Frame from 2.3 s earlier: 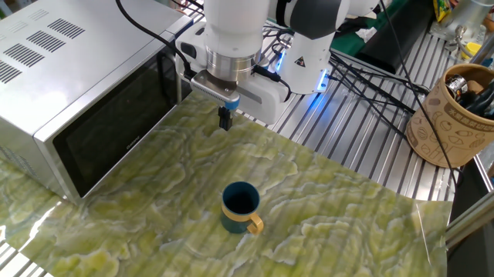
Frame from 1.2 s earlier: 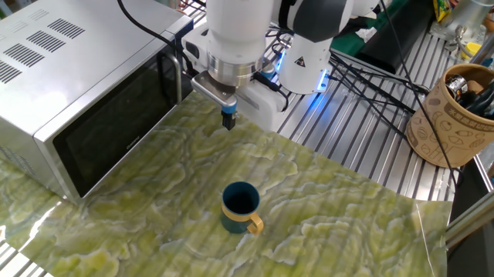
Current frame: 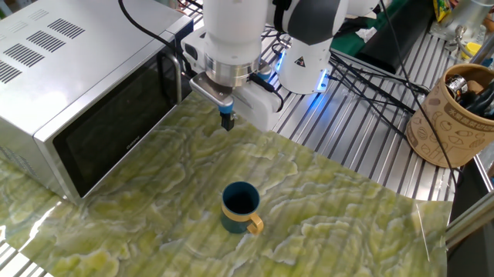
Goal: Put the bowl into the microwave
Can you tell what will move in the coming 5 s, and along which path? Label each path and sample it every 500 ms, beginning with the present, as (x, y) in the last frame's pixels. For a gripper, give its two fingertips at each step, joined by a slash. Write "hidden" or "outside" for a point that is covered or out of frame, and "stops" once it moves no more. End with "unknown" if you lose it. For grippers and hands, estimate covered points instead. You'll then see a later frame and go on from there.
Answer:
gripper: (227, 127)/(227, 127) (220, 121)/(220, 121) (223, 115)/(223, 115) (227, 112)/(227, 112) (229, 110)/(229, 110) (230, 110)/(230, 110) (229, 109)/(229, 109) (225, 108)/(225, 108) (213, 106)/(213, 106) (203, 104)/(203, 104) (200, 103)/(200, 103)

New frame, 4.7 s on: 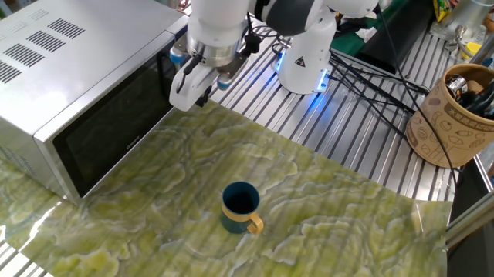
gripper: (201, 103)/(201, 103) (200, 103)/(200, 103) (202, 104)/(202, 104) (200, 103)/(200, 103) (199, 101)/(199, 101) (186, 85)/(186, 85) (179, 79)/(179, 79) (188, 73)/(188, 73) (190, 69)/(190, 69) (187, 69)/(187, 69) (185, 67)/(185, 67)

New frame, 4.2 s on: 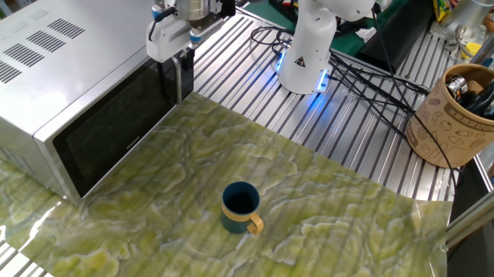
gripper: (187, 69)/(187, 69) (187, 68)/(187, 68) (185, 66)/(185, 66) (185, 66)/(185, 66) (185, 66)/(185, 66) (185, 66)/(185, 66) (194, 58)/(171, 76) (190, 58)/(170, 78) (185, 63)/(166, 84) (184, 64)/(162, 83) (183, 64)/(162, 82)

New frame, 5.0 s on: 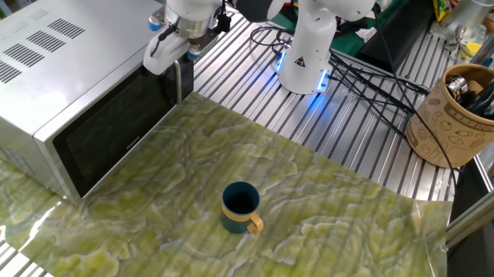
gripper: (184, 63)/(163, 82) (185, 62)/(165, 82) (184, 62)/(164, 82) (184, 63)/(164, 82) (184, 63)/(164, 82) (184, 63)/(164, 82) (184, 63)/(164, 82) (178, 70)/(175, 73) (182, 73)/(179, 75) (189, 78)/(186, 80) (194, 82)/(192, 84)

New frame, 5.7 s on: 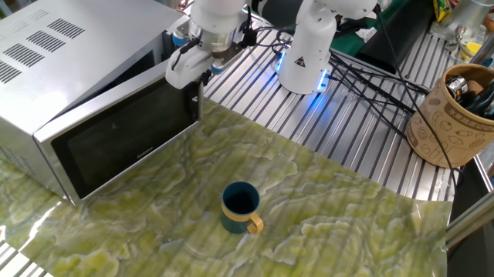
gripper: (200, 86)/(197, 88) (200, 86)/(197, 88) (200, 86)/(197, 88) (211, 80)/(187, 98) (217, 76)/(195, 97) (214, 63)/(192, 86) (212, 56)/(190, 81) (203, 44)/(184, 72) (198, 36)/(180, 65) (192, 33)/(176, 62) (185, 25)/(170, 55)

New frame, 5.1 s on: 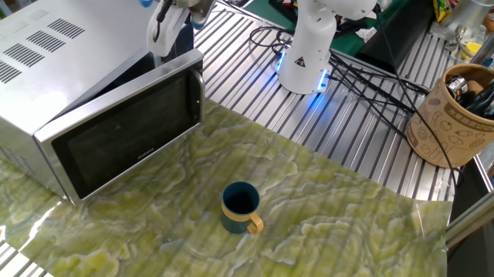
silver microwave door with black window: (128, 128) (128, 128) (129, 129) (130, 131) (135, 136) (139, 141) (142, 146) (145, 152) (146, 155) (147, 156) (147, 160)
gripper: (184, 25)/(169, 55) (180, 25)/(165, 55) (180, 32)/(166, 61) (182, 38)/(167, 66) (191, 49)/(175, 76) (196, 60)/(180, 85) (199, 70)/(184, 95) (203, 79)/(189, 105) (204, 87)/(190, 113) (204, 88)/(190, 115) (207, 91)/(195, 119)

